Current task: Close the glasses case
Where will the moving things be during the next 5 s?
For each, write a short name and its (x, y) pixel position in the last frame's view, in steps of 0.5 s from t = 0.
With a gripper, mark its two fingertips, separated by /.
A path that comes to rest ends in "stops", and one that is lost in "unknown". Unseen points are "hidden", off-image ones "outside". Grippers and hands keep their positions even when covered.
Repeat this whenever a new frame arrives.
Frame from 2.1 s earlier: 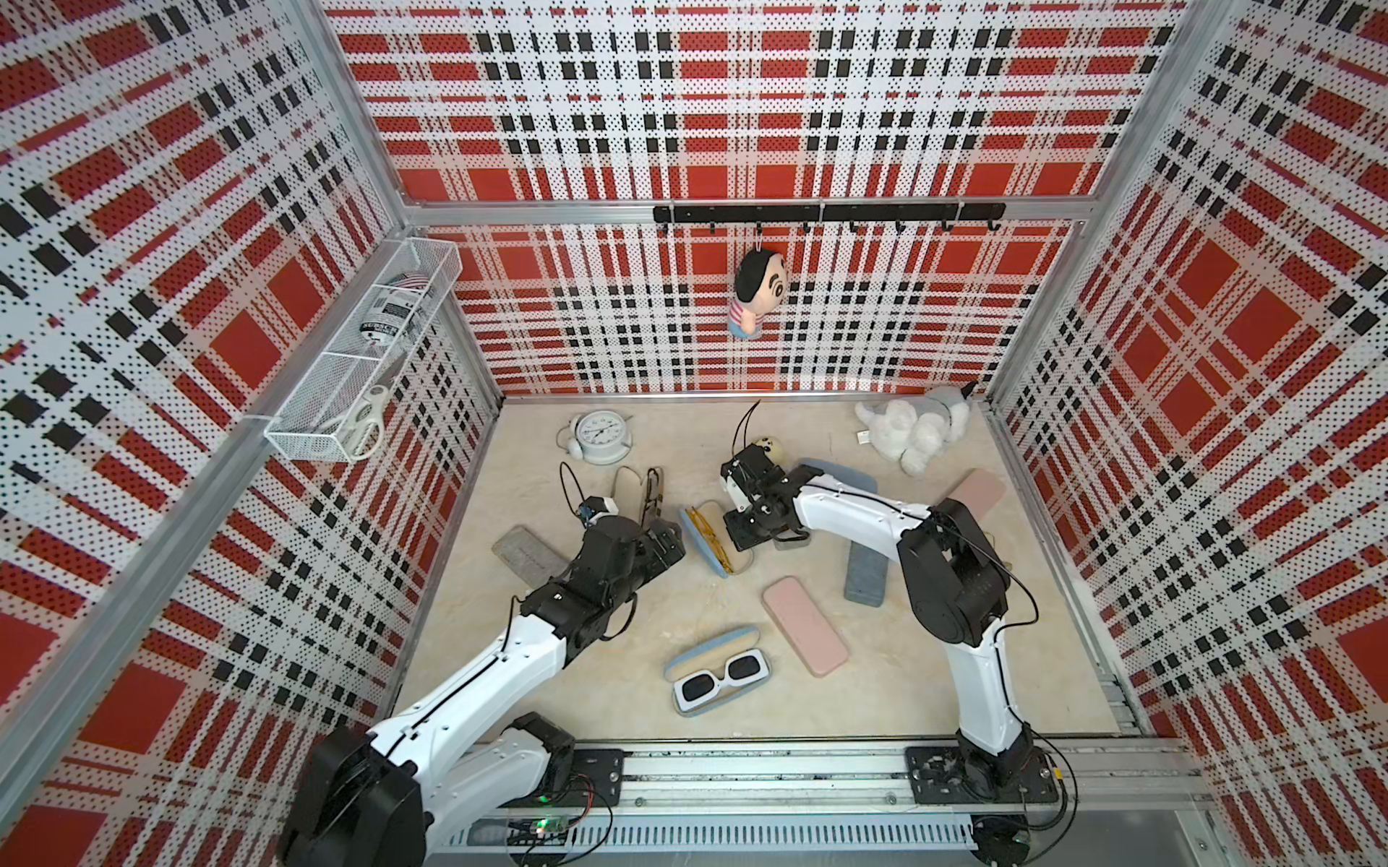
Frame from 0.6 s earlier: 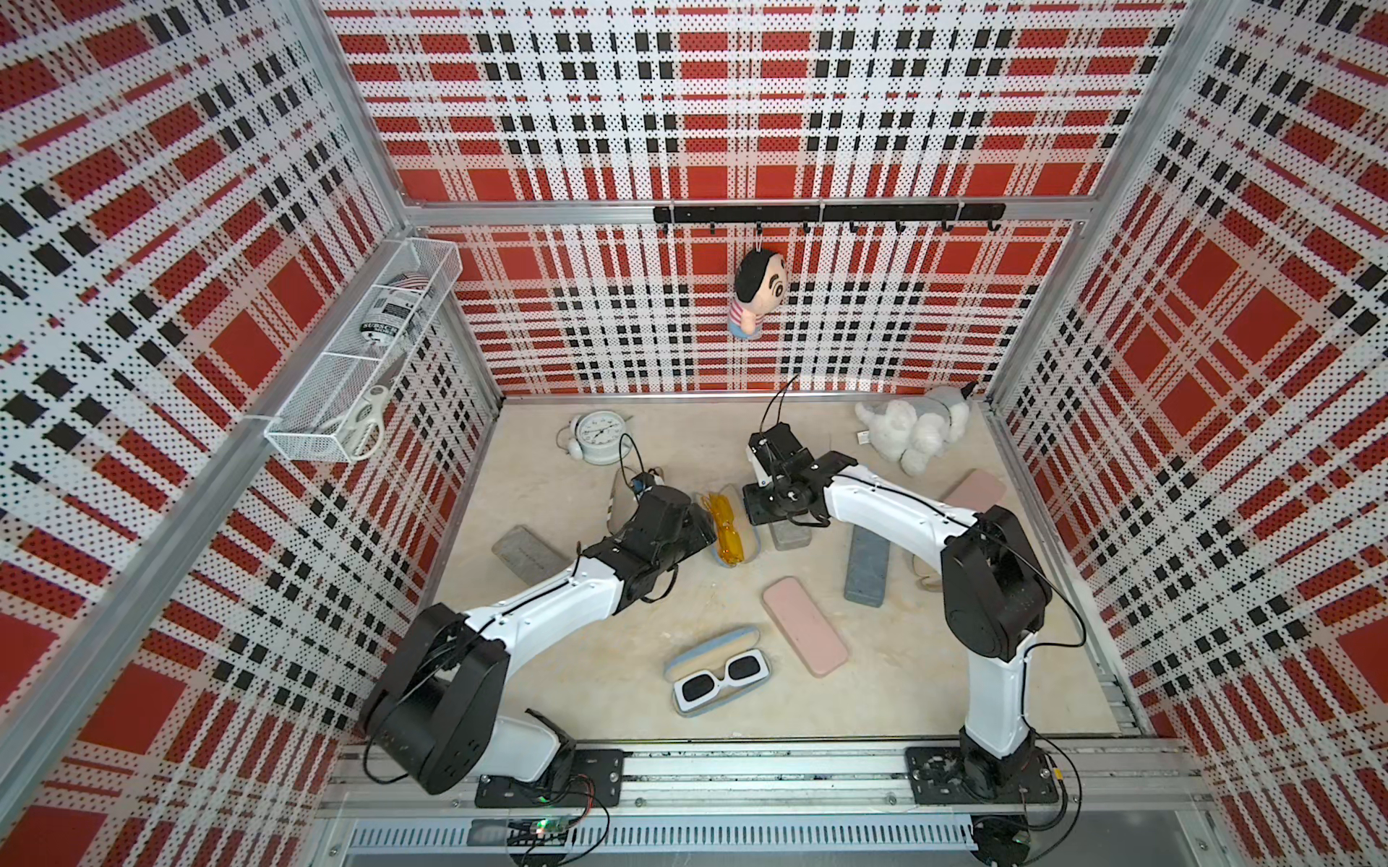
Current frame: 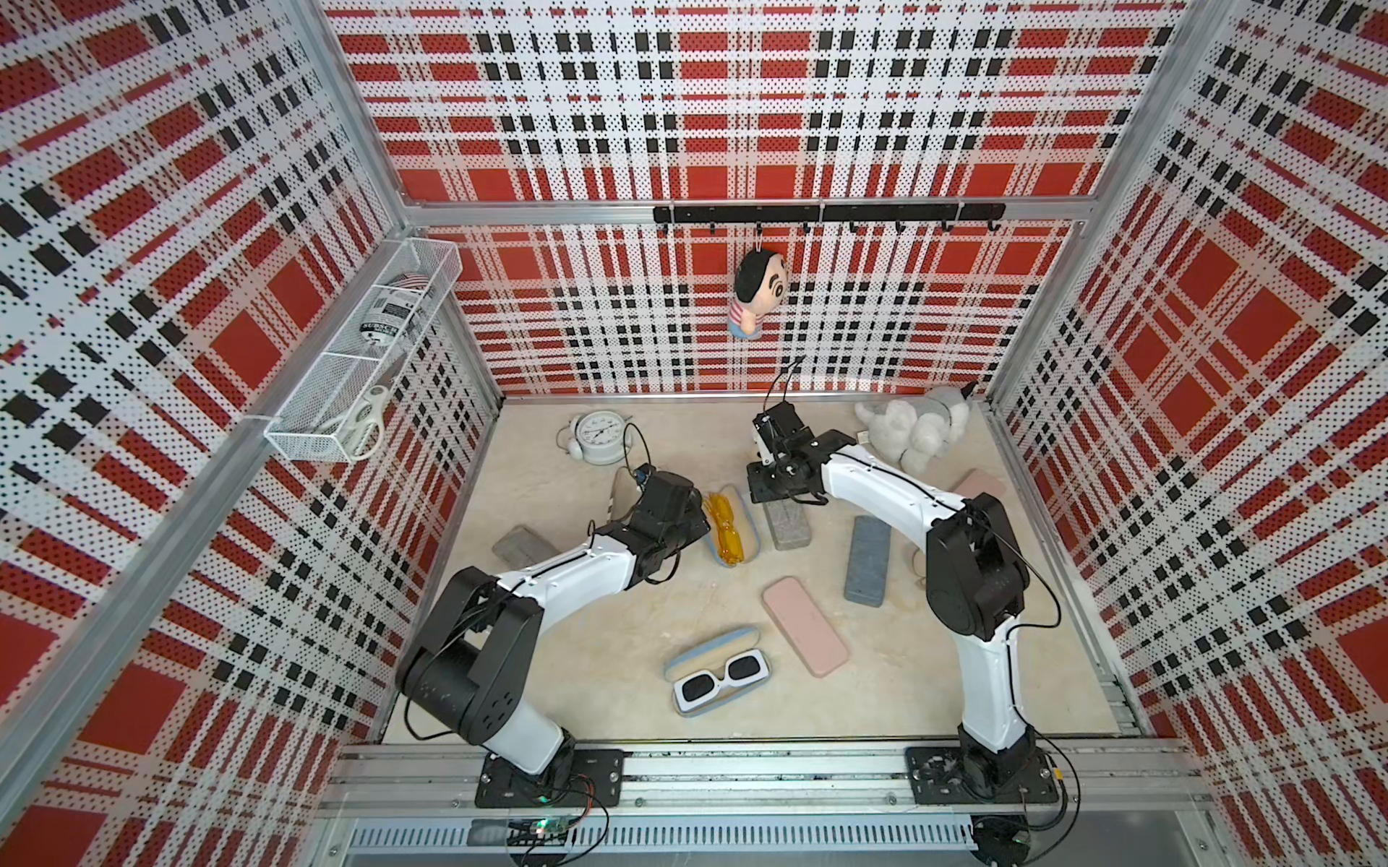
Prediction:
robot's right gripper: (759, 487)/(759, 487) (758, 504)/(759, 504) (757, 514)/(757, 514) (751, 521)/(751, 521) (750, 515)/(750, 515) (745, 513)/(745, 513) (737, 510)/(737, 510) (730, 517)/(731, 516) (728, 518)/(728, 518) (724, 518)/(725, 517) (717, 519)/(717, 519)

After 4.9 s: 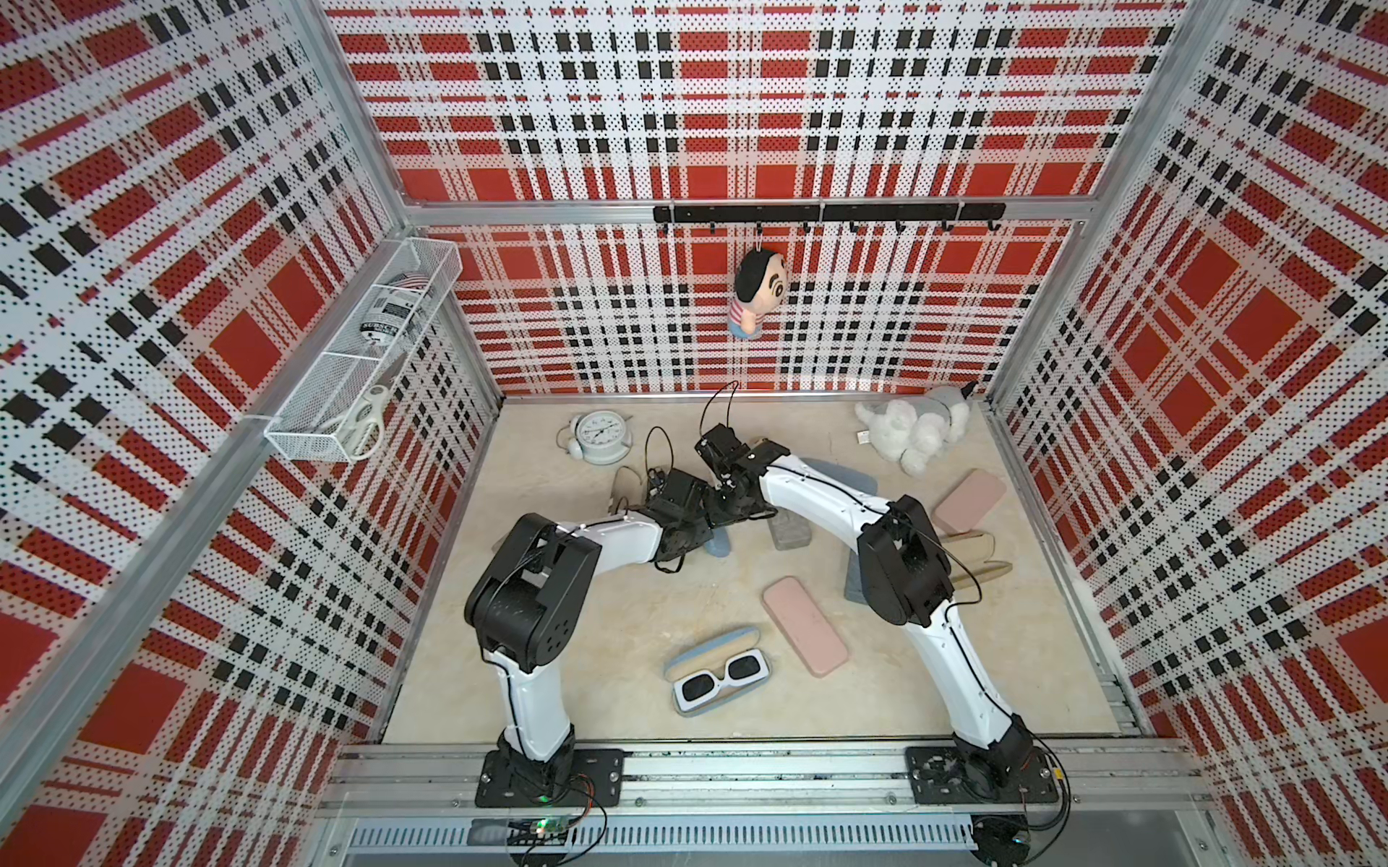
robot's left gripper: (696, 535)/(698, 534) (697, 535)/(699, 534) (682, 543)/(696, 536) (684, 533)/(698, 526) (697, 527)/(710, 520) (695, 517)/(716, 505) (584, 493)/(618, 460) (566, 523)/(600, 488) stops
robot's right gripper: (717, 519)/(717, 519) (717, 521)/(721, 520) (712, 530)/(726, 528) (718, 526)/(733, 524) (736, 548)/(752, 546) (726, 530)/(755, 528) (672, 530)/(709, 524) (683, 533)/(724, 527) (700, 542)/(740, 537) (677, 527)/(709, 520) (639, 499)/(667, 495)

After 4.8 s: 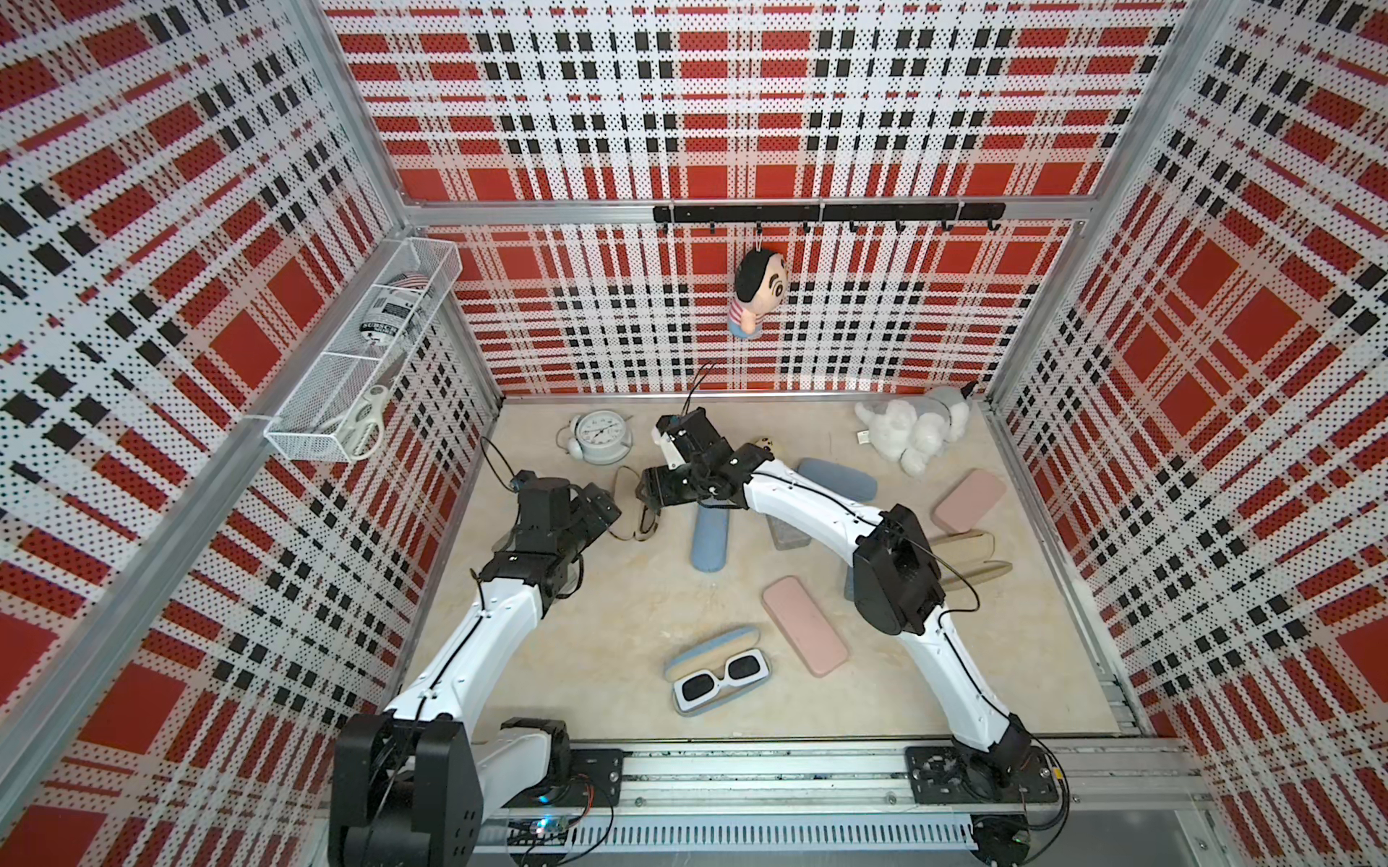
brown plaid glasses case: (638, 501) (635, 503) (635, 503) (634, 503) (630, 504) (633, 507) (640, 510) (651, 514) (664, 525) stops
robot's left gripper: (572, 530)/(608, 495) (567, 531)/(603, 495) (568, 540)/(604, 504) (567, 540)/(603, 504) (568, 541)/(604, 505) (569, 542)/(605, 506) (569, 544)/(605, 508) (570, 549)/(606, 514) (578, 550)/(615, 516) (593, 552)/(631, 519) (600, 555)/(638, 522)
robot's right gripper: (639, 492)/(668, 487) (650, 513)/(674, 511) (646, 514)/(662, 513) (645, 517)/(659, 516) (647, 516)/(657, 515) (651, 516)/(657, 516) (658, 527)/(663, 527) (674, 536)/(678, 536) (692, 545)/(695, 545) (703, 552)/(707, 552) (696, 552)/(713, 552)

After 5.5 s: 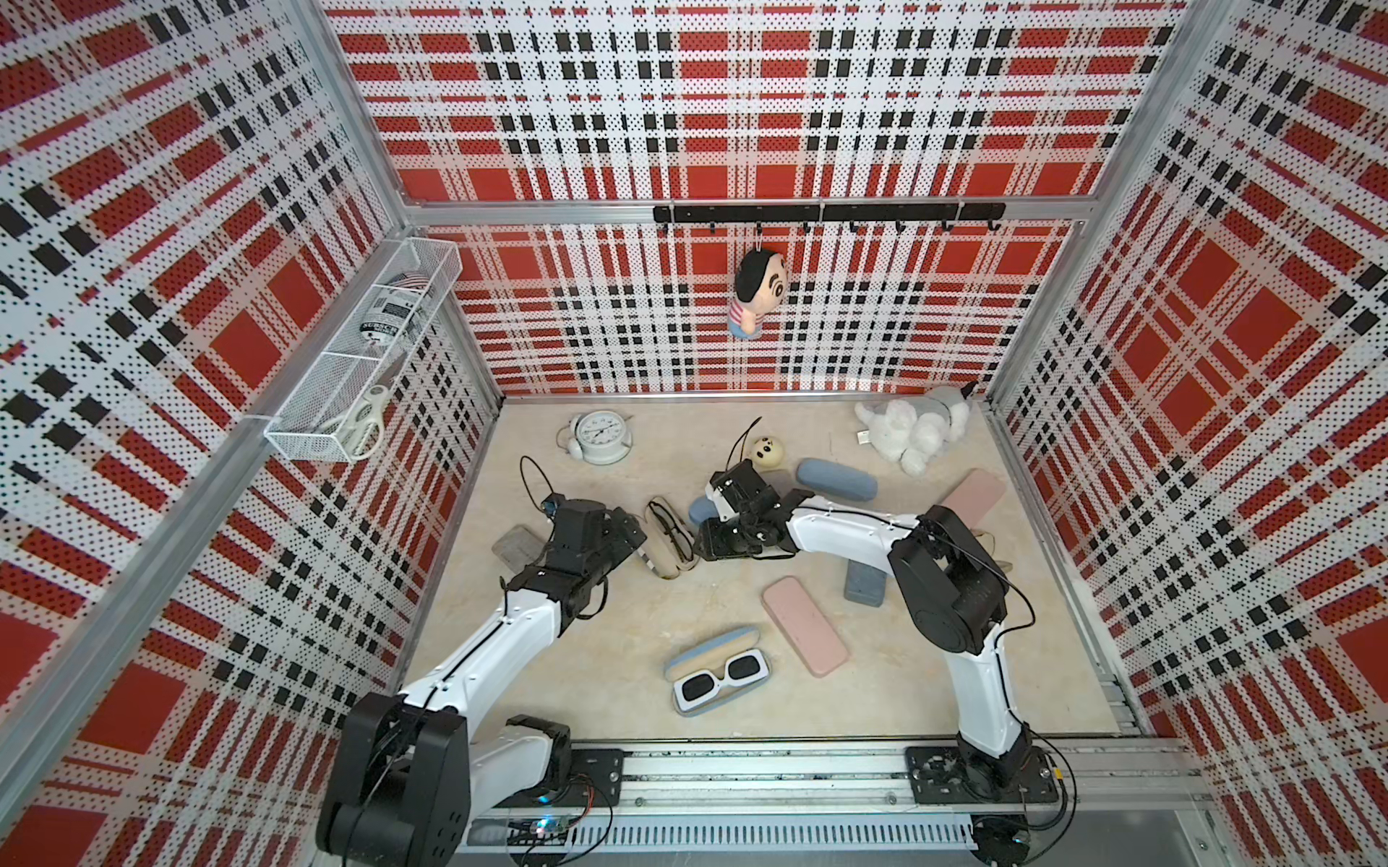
robot's left gripper: (598, 555)/(636, 521) (613, 553)/(629, 538) (617, 563)/(619, 561) (626, 578)/(627, 576) (634, 560)/(636, 558) (638, 556)/(640, 555) (642, 557)/(644, 555) (644, 557)/(645, 556) (642, 561)/(643, 560) (640, 562)/(642, 561) (649, 555)/(651, 553)
robot's right gripper: (694, 550)/(713, 549) (691, 532)/(705, 530) (688, 505)/(689, 505) (696, 521)/(696, 521) (693, 525)/(694, 525) (689, 525)/(689, 525) (685, 528)/(685, 528) (684, 526)/(684, 526) (678, 525)/(678, 525) (673, 527)/(674, 527) (651, 540)/(652, 540)

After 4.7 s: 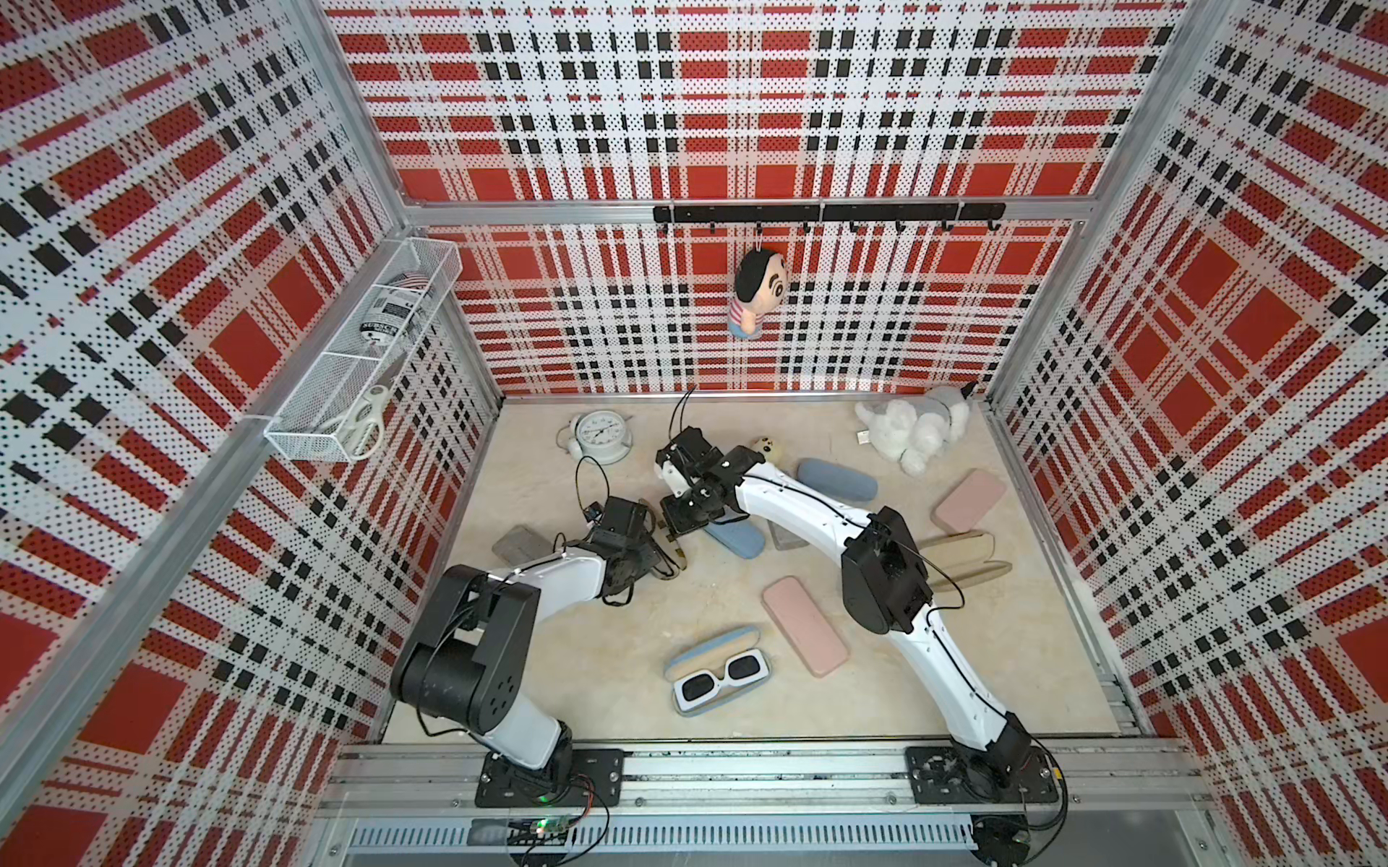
brown plaid glasses case: (659, 535) (664, 535) (666, 535) (666, 535) (666, 535) (666, 535) (666, 535) (669, 532) (683, 518) (691, 505) (694, 499)
robot's left gripper: (640, 562)/(642, 561) (651, 553)/(653, 552) (635, 534)/(637, 532) (605, 554)/(619, 541) (608, 552)/(621, 540) (617, 552)/(637, 533) (643, 563)/(676, 535) (653, 547)/(676, 528) (667, 527)/(680, 515) (677, 506)/(694, 492) (652, 520)/(682, 497)
robot's right gripper: (669, 528)/(669, 528) (653, 541)/(654, 541) (646, 535)/(652, 533) (666, 536)/(674, 534) (667, 541)/(669, 540) (661, 541)/(672, 538) (679, 535)/(699, 530) (683, 535)/(703, 529) (690, 534)/(710, 528) (706, 526)/(727, 522) (728, 531)/(753, 526)

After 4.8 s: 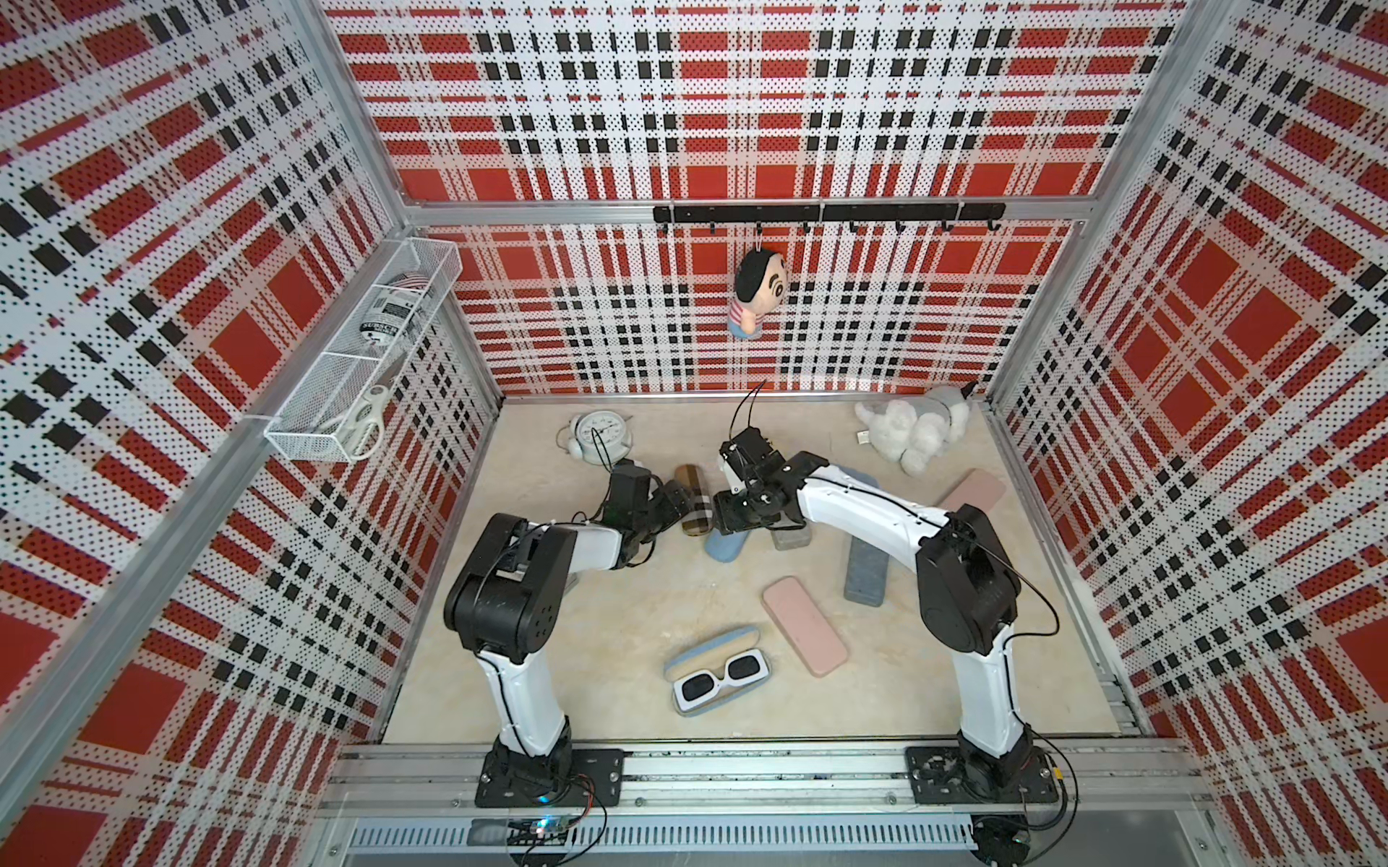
blue case with white sunglasses: (718, 670) (718, 670) (718, 670) (718, 670) (718, 671) (717, 671) (717, 668) (721, 656) (711, 605) stops
robot's left gripper: (664, 514)/(692, 493) (638, 522)/(673, 496) (628, 560)/(665, 532) (615, 584)/(650, 552) (609, 596)/(642, 563) (590, 607)/(620, 568) (589, 610)/(619, 571) (589, 615)/(620, 576) (597, 617)/(629, 578) (610, 612)/(643, 575) (627, 614)/(653, 586)
robot's right gripper: (713, 523)/(736, 518) (746, 581)/(777, 568) (746, 618)/(786, 578) (733, 661)/(756, 607) (725, 669)/(740, 620) (722, 659)/(729, 637) (722, 648)/(725, 641) (728, 635)/(730, 629) (727, 583)/(731, 579) (731, 592)/(741, 585) (736, 585)/(757, 574)

